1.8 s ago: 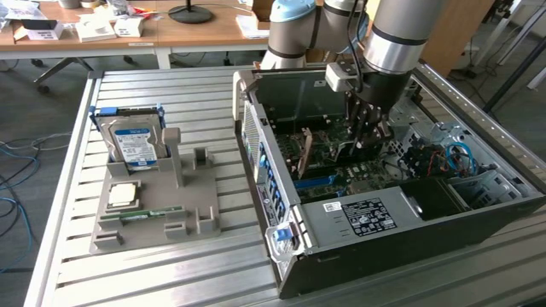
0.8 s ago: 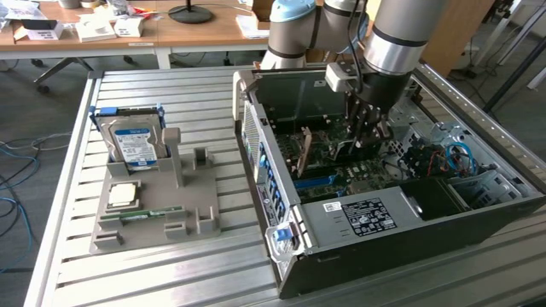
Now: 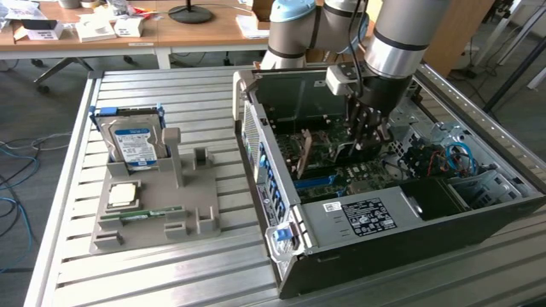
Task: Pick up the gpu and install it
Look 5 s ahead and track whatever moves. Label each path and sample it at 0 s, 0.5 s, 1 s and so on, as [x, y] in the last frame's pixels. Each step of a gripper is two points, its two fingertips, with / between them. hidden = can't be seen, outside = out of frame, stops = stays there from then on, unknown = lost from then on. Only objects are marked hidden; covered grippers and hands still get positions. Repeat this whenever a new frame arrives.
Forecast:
black graphics card with metal bracket: [342, 157] [342, 158] [341, 159] [339, 159] [338, 159] [335, 160] [333, 161] [331, 163] stops
gripper: [351, 147]/[354, 154] [350, 148]/[354, 154] [349, 148]/[352, 154] [348, 149]/[351, 156] [347, 150]/[350, 156] [343, 150]/[346, 157] [340, 152]/[343, 159] [339, 154]/[342, 160] stops

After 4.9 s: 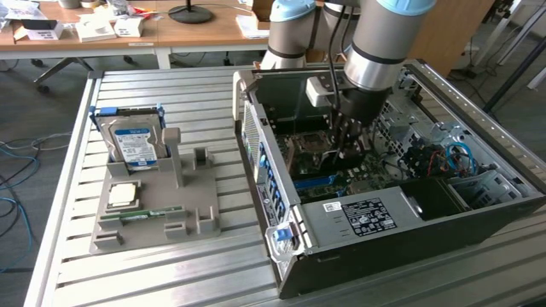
gripper: [335, 155]/[338, 162] [336, 157]/[339, 163] [334, 157]/[337, 164] [332, 158]/[335, 164] [331, 158]/[334, 164] [330, 158]/[333, 165] [328, 158]/[331, 165] stops

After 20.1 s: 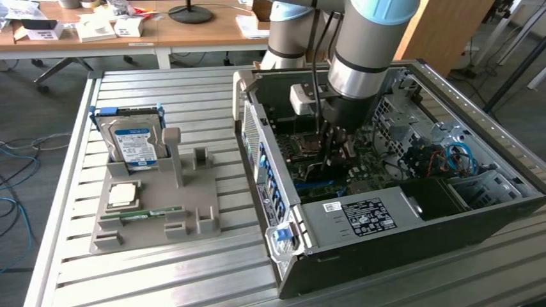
gripper: [322, 159]/[326, 169] [323, 157]/[327, 166] [324, 154]/[328, 163] [325, 150]/[330, 160] [326, 147]/[331, 157] [327, 144]/[332, 154] [327, 144]/[332, 154] [327, 144]/[332, 154] [327, 144]/[332, 154] [329, 148]/[330, 149] [330, 149]/[330, 149]

